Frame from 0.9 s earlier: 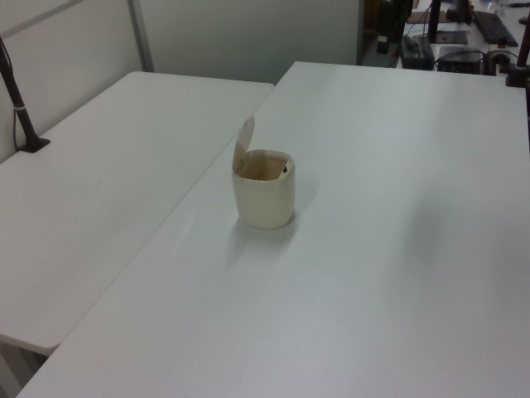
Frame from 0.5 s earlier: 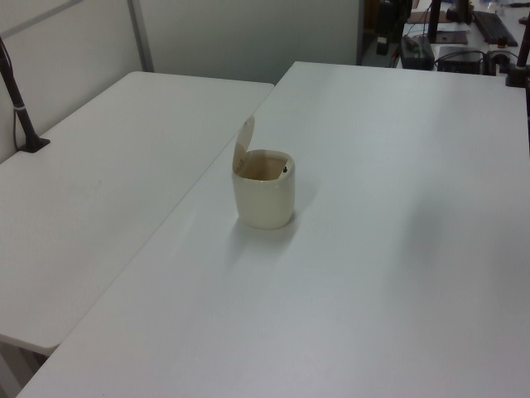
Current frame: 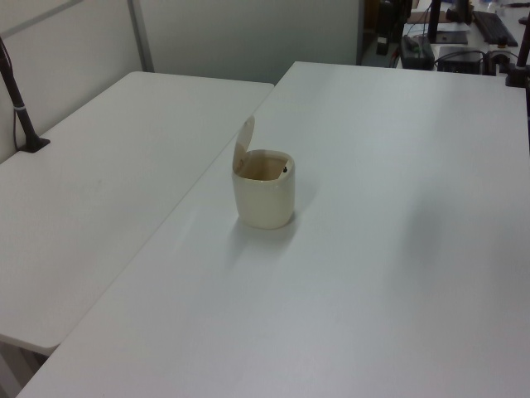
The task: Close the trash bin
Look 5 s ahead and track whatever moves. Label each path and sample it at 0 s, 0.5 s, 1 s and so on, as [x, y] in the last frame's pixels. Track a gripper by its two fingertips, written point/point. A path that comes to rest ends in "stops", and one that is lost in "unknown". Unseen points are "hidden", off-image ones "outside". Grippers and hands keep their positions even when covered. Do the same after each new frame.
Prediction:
gripper: [395, 43]/[382, 55] [395, 43]/[382, 55] [388, 45]/[375, 57] [350, 61]/[330, 67] [288, 71]/[285, 70] [257, 89]/[256, 89] [242, 114]/[241, 114] [239, 119]/[239, 118] [240, 119]/[240, 119] [242, 119]/[242, 118] [246, 129]/[245, 128]

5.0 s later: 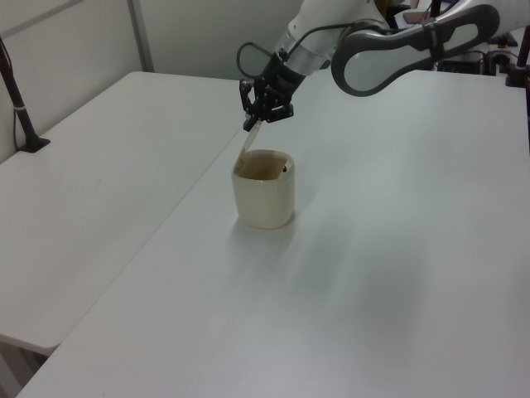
cream trash bin lid: [248, 146] [255, 155] [262, 163] [264, 165] [265, 165] stops
gripper: [246, 128]/[245, 128] [255, 146]/[255, 146] [264, 162]/[264, 161] [269, 169]/[269, 169] [271, 169]/[271, 169] [294, 143]/[294, 143] [343, 90]/[343, 90] [390, 56]/[388, 57] [402, 41]/[392, 51] [402, 36]/[390, 51] [398, 32]/[386, 47]

